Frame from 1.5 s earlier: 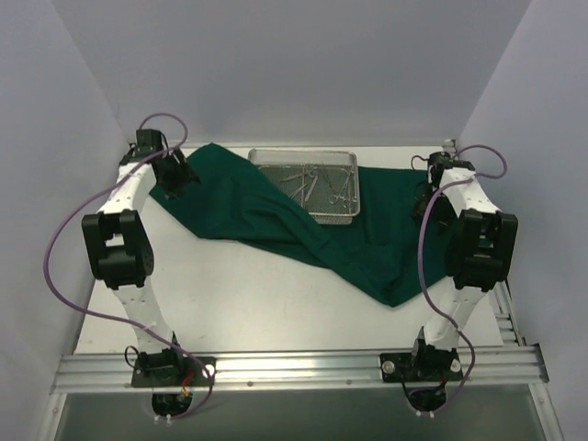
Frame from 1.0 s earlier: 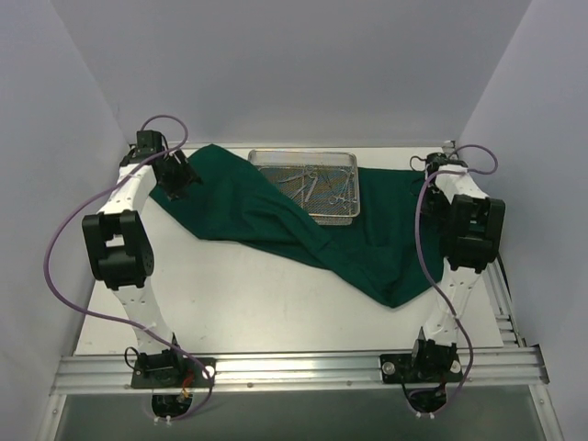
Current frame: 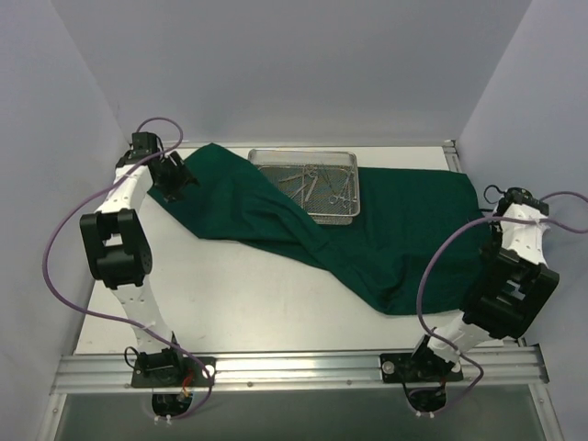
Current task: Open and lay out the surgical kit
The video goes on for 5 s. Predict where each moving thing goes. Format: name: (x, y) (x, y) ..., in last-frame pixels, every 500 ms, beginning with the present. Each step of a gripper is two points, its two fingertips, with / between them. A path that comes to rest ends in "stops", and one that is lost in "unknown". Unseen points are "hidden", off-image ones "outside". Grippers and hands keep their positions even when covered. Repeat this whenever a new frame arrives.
green surgical drape: (336, 231) (343, 232) (349, 234) (351, 234) (351, 234) (351, 235) (337, 246) (332, 251) (330, 251) (328, 250) (325, 250)
left gripper: (198, 183)/(171, 201) (196, 188)/(168, 207) (193, 193)/(166, 213) (186, 194)/(158, 215) (183, 198)/(154, 221) (177, 198)/(149, 222) (160, 196)/(131, 222) (162, 189)/(145, 204) (166, 186)/(157, 193) (168, 185)/(160, 191) (169, 184)/(162, 189)
right gripper: (481, 251)/(488, 256) (409, 214)/(426, 219) (337, 177)/(363, 182) (281, 186)/(306, 189) (272, 194)/(284, 198) (250, 206)/(255, 208) (222, 289)/(227, 290) (245, 248)/(264, 246) (285, 203)/(310, 205) (323, 186)/(348, 194) (359, 171)/(384, 184)

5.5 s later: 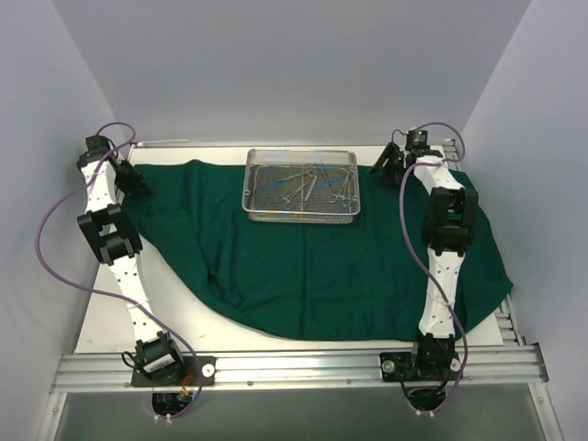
green surgical drape: (317, 249) (315, 250) (315, 249) (315, 249) (315, 249) (315, 249) (312, 250) (307, 252) stops
left gripper: (151, 190)/(144, 195) (141, 196)/(136, 199) (159, 202)/(151, 207) (184, 208)/(173, 215) (209, 214)/(195, 224) (210, 223)/(195, 233) (185, 233)/(172, 244) (152, 246)/(143, 256) (142, 256)/(134, 267) (139, 238)/(127, 259) (152, 249)/(145, 277)
right gripper: (370, 172)/(390, 185) (380, 174)/(391, 181) (372, 171)/(387, 180) (360, 171)/(379, 182) (349, 170)/(372, 185) (345, 171)/(369, 187) (324, 175)/(347, 189) (295, 180)/(317, 191) (286, 189)/(307, 199) (289, 189)/(309, 199) (292, 188)/(312, 198)

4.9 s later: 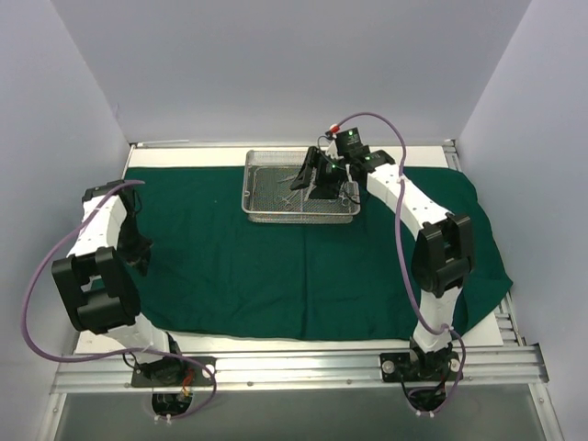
left gripper: (152, 246)/(144, 275) (153, 262)/(146, 287) (140, 276)/(135, 292) (108, 272)/(104, 286) (131, 241)/(126, 252) (173, 204)/(167, 210) (181, 201)/(175, 208) stops
right gripper: (291, 188)/(311, 198) (293, 187)/(313, 197) (293, 188)/(313, 198) (292, 189)/(311, 200) (333, 190)/(349, 200) (390, 195)/(403, 204) (446, 227)/(457, 238) (446, 251)/(455, 266) (448, 260)/(457, 270) (460, 267)/(466, 272) (471, 262)/(477, 268)

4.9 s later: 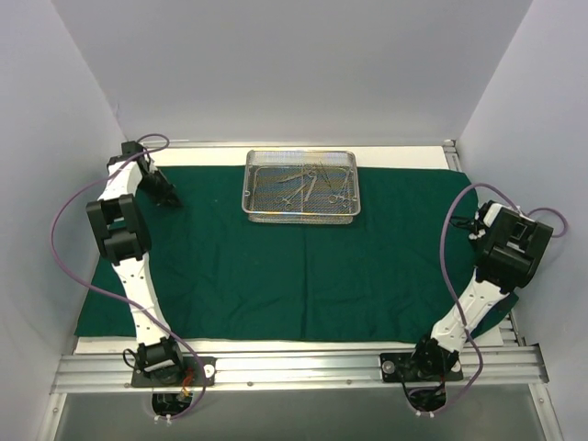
right gripper: (477, 269)/(482, 274) (454, 243)/(462, 250) (451, 246)/(459, 251) (455, 235)/(462, 240) (460, 224)/(466, 228) (464, 214)/(470, 217) (429, 204)/(435, 208) (416, 194)/(423, 198) (412, 186)/(418, 190) (407, 187)/(414, 191) (405, 189)/(416, 193)

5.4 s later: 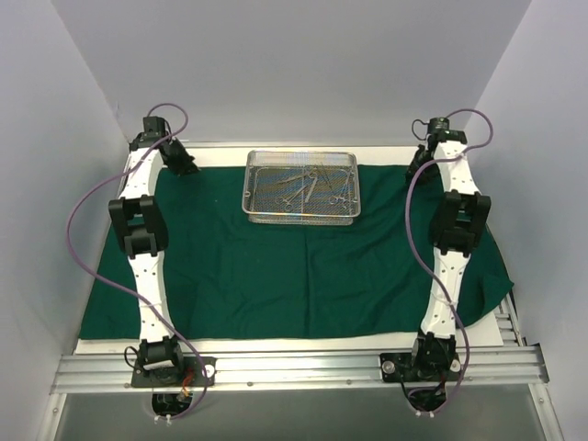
left gripper: (198, 169)/(191, 174) (190, 178)/(183, 182) (184, 183)/(177, 188) (183, 182)/(176, 187) (195, 174)/(188, 179) (203, 191)/(197, 195) (188, 188)/(182, 192) (184, 182)/(178, 187) (200, 171)/(193, 176) (204, 196)/(197, 201) (205, 203)/(198, 207)
right gripper: (407, 178)/(416, 183) (430, 201)/(439, 205) (433, 197)/(442, 201) (402, 175)/(410, 179) (403, 182)/(412, 186) (399, 183)/(406, 187) (393, 175)/(401, 179) (394, 179)/(401, 183) (439, 186)/(447, 191) (443, 235)/(452, 241) (453, 252)/(461, 259)

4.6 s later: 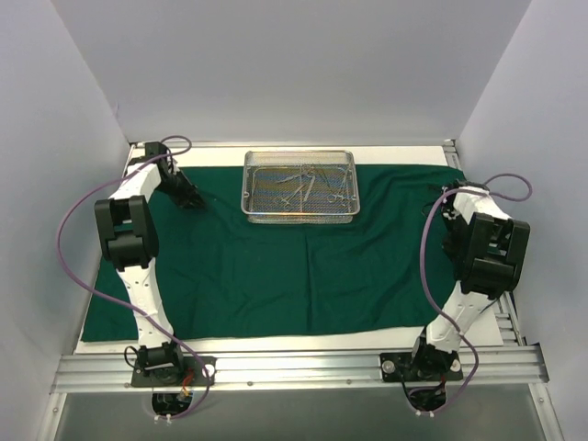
left gripper: (205, 203)/(198, 208) (205, 203)/(198, 207) (205, 202)/(198, 207) (203, 202)/(197, 207) (196, 210)/(189, 214) (197, 210)/(191, 215) (199, 210)/(193, 214) (200, 213)/(194, 217) stops
right gripper: (444, 248)/(452, 255) (457, 254)/(464, 260) (470, 259)/(476, 265) (484, 262)/(490, 266) (475, 240)/(483, 248) (481, 250)/(489, 256) (499, 260)/(505, 265) (482, 264)/(489, 269) (485, 285)/(491, 289) (467, 281)/(475, 287) (469, 285)/(476, 290)

